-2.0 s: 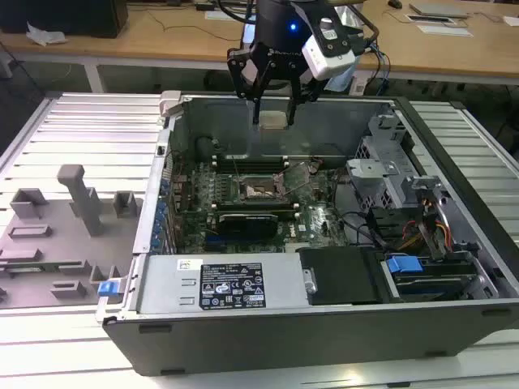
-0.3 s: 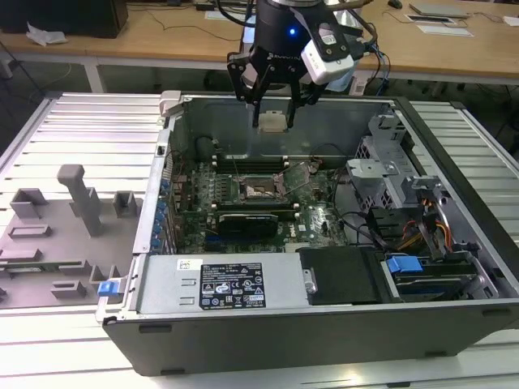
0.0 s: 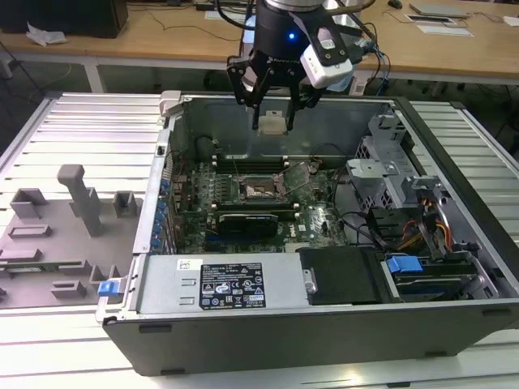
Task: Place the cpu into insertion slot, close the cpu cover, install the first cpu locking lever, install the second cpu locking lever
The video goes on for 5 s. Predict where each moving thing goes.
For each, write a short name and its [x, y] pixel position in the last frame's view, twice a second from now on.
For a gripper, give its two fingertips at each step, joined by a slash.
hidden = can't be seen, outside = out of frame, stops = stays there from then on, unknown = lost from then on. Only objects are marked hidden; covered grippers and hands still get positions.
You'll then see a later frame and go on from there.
silver CPU chip: [272, 126] [271, 131] [270, 136] [270, 139] [270, 142] [271, 144] [271, 146] [271, 148] [271, 150] [271, 152] [272, 154]
gripper: [286, 131]/[258, 130] [285, 136]/[257, 135] [284, 141]/[257, 139] [285, 145]/[258, 141] [286, 148]/[259, 142] [286, 150]/[260, 142] [286, 153]/[262, 144] [286, 156]/[264, 145] [285, 159]/[265, 146] [285, 162]/[267, 147] [284, 165]/[269, 149]

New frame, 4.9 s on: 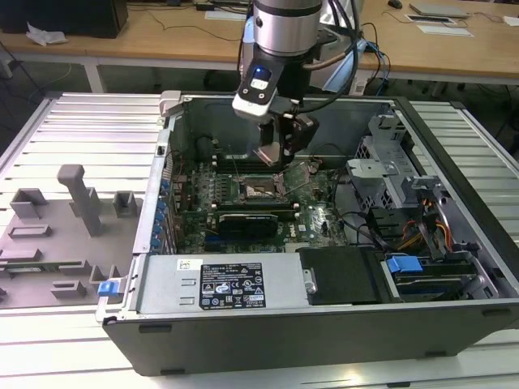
silver CPU chip: [272, 154] [272, 156] [272, 158] [272, 160] [272, 163] [271, 167] [270, 170] [269, 174] [268, 174] [266, 174] [264, 174]
gripper: [284, 164]/[269, 148] [283, 167]/[271, 150] [282, 170]/[273, 152] [281, 172]/[274, 154] [279, 176]/[275, 158] [277, 182]/[274, 163] [276, 186]/[273, 167] [275, 187]/[272, 170] [274, 187]/[270, 169] [272, 187]/[269, 170] [268, 186]/[266, 169]

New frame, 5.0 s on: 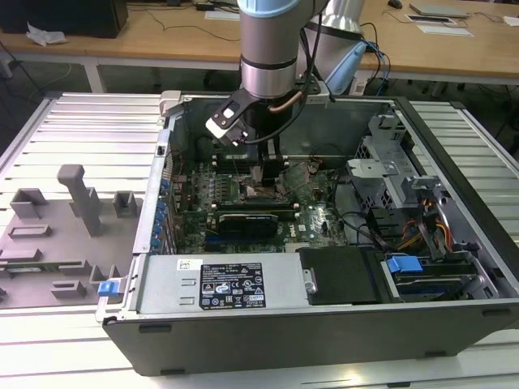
silver CPU chip: [264, 174] [264, 176] [263, 179] [262, 181] [261, 181] [261, 181] stops
gripper: [268, 186]/[266, 169] [268, 188]/[266, 171] [266, 191]/[263, 174] [266, 193]/[263, 176] [265, 192]/[263, 175] [264, 194]/[262, 177] stops

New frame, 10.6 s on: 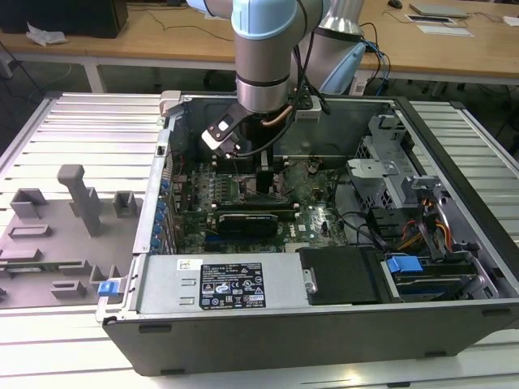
gripper: [264, 193]/[262, 177] [264, 191]/[262, 180] [263, 185]/[263, 185] [263, 185]/[263, 185] [263, 183]/[263, 183] [264, 179]/[264, 179] [264, 175]/[264, 174] [265, 169]/[264, 169] stops

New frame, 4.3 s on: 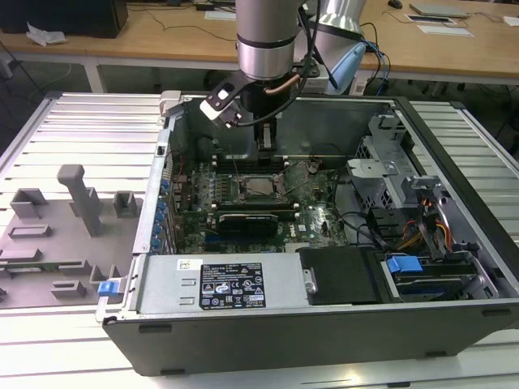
gripper: [265, 166]/[265, 166] [265, 166]/[265, 166] [265, 166]/[265, 166] [270, 166]/[270, 166] [281, 166]/[281, 166] [292, 166]/[292, 166] [303, 166]/[303, 166] [314, 166]/[314, 165] [317, 167]/[317, 167] [318, 170]/[318, 170] [318, 172]/[318, 172]

